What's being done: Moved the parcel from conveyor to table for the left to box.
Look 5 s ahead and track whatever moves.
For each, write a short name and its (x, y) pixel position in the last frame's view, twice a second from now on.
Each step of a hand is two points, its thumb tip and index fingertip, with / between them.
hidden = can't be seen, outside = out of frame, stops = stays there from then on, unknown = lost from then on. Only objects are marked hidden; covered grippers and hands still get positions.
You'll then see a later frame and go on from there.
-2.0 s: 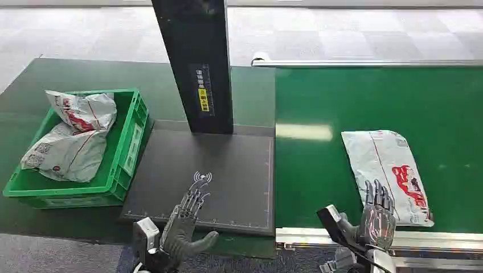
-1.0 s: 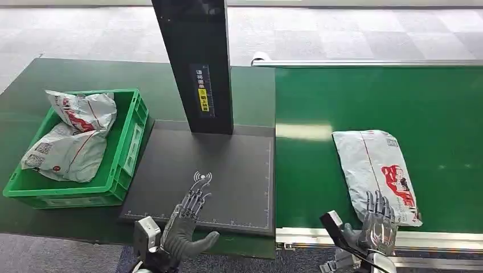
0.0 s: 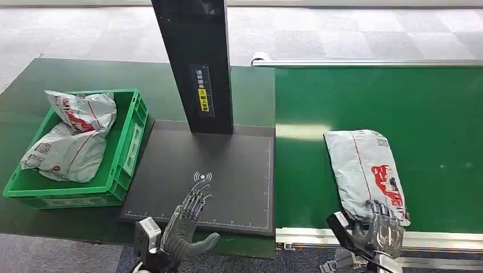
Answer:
white plastic parcel with red print: (367, 177) (367, 179) (367, 169) (342, 157) (311, 145) (305, 148) (268, 156) (245, 158) (236, 156) (228, 154) (216, 171)
left robot hand: (218, 235)/(208, 182) (217, 236)/(208, 182) (213, 233)/(202, 178) (195, 220)/(178, 167) (174, 204)/(149, 155) (172, 202)/(147, 154) (172, 196)/(146, 148) stops
right robot hand: (355, 223)/(370, 201) (359, 221)/(368, 209) (348, 200)/(362, 197) (344, 177)/(358, 168) (341, 153)/(355, 136) (337, 154)/(351, 136) (285, 159)/(294, 143) (251, 165)/(256, 147) (239, 171)/(239, 150) (226, 176)/(222, 153) (223, 187)/(230, 132)

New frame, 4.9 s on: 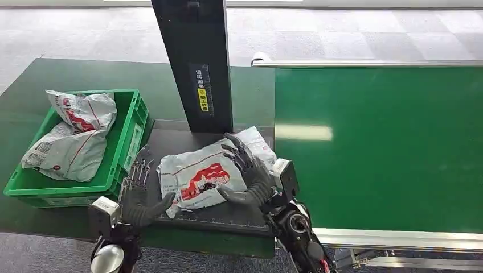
white plastic parcel with red print: (216, 171) (216, 170) (216, 170) (216, 170) (216, 170) (216, 169) (216, 168) (166, 139) (97, 96) (22, 49) (33, 84)
left robot hand: (174, 194)/(148, 146) (174, 195)/(149, 146) (203, 219)/(186, 163) (219, 208)/(212, 155) (227, 200)/(229, 154) (230, 198)/(238, 158) (229, 193)/(232, 174) (183, 161)/(176, 148) (112, 120)/(101, 107) (31, 78)/(22, 63) (28, 82)/(7, 44)
right robot hand: (220, 189)/(226, 134) (235, 176)/(247, 122) (304, 178)/(329, 130) (315, 172)/(344, 124) (325, 162)/(358, 116) (333, 159)/(369, 113) (336, 158)/(373, 113) (344, 165)/(383, 122) (350, 166)/(392, 125) (356, 162)/(399, 121) (358, 165)/(401, 125)

